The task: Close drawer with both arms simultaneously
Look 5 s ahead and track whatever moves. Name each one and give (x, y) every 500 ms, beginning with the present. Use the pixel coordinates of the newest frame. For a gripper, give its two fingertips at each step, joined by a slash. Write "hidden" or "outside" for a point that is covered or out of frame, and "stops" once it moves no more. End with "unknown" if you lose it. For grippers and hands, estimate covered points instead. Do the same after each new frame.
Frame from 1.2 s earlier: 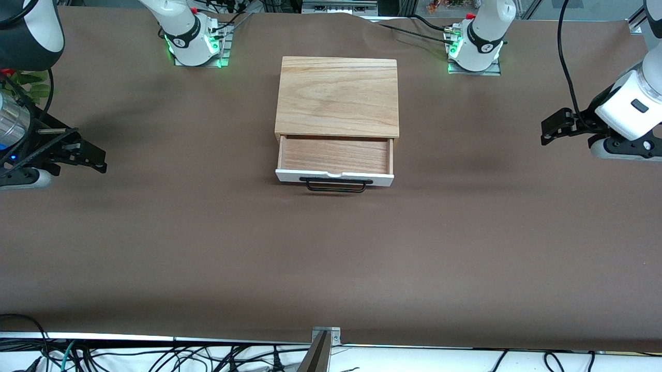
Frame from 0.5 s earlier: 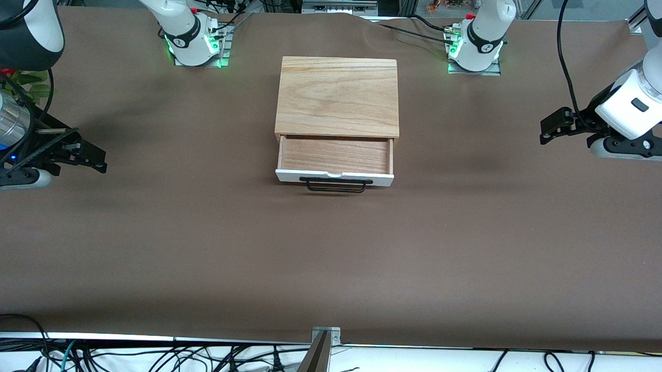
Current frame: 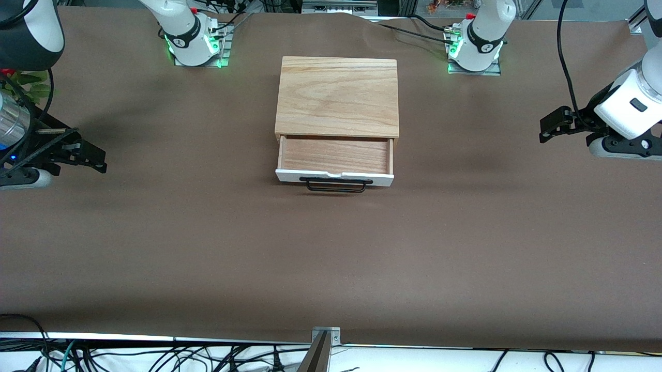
robot's left gripper: (541, 138)/(584, 141) (538, 136)/(580, 139) (535, 135)/(577, 138) (535, 135)/(577, 138) (526, 135)/(565, 139) (464, 176)/(495, 182) (387, 194)/(417, 199) (371, 196)/(400, 200) (356, 194)/(383, 199) (348, 184)/(375, 189) (348, 174)/(375, 180)
robot's right gripper: (61, 172)/(104, 170) (61, 172)/(103, 170) (60, 172)/(103, 170) (60, 172)/(102, 170) (91, 183)/(128, 179) (170, 209)/(203, 201) (236, 217)/(265, 206) (267, 205)/(294, 195) (284, 197)/(310, 186) (284, 193)/(310, 183) (287, 188)/(312, 177)

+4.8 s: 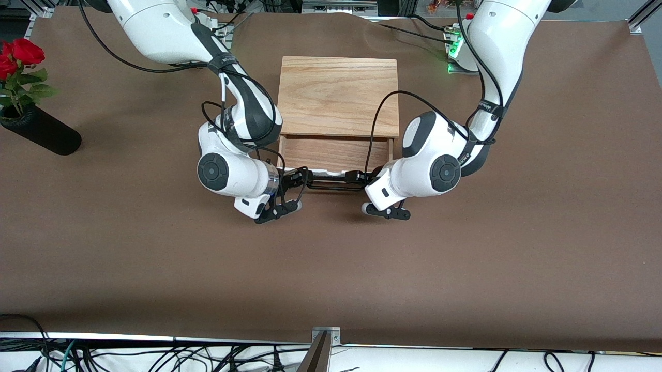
white-fronted wooden drawer: (335, 146) (335, 136) (336, 127) (336, 119) stops
robot's left gripper: (347, 180)/(374, 185) (348, 166)/(374, 171) (348, 156)/(374, 161) (349, 147)/(374, 152) (350, 143)/(376, 149) (354, 152)/(380, 158) (389, 167)/(418, 173) (450, 187)/(487, 192) (499, 180)/(541, 182) (532, 135)/(573, 138) (535, 135)/(577, 139)
robot's right gripper: (285, 191)/(310, 181) (289, 180)/(314, 169) (291, 169)/(315, 157) (293, 160)/(318, 147) (293, 155)/(317, 142) (293, 155)/(317, 142) (296, 164)/(321, 150) (260, 196)/(288, 184) (199, 218)/(228, 211) (141, 223)/(173, 221) (77, 207)/(114, 207)

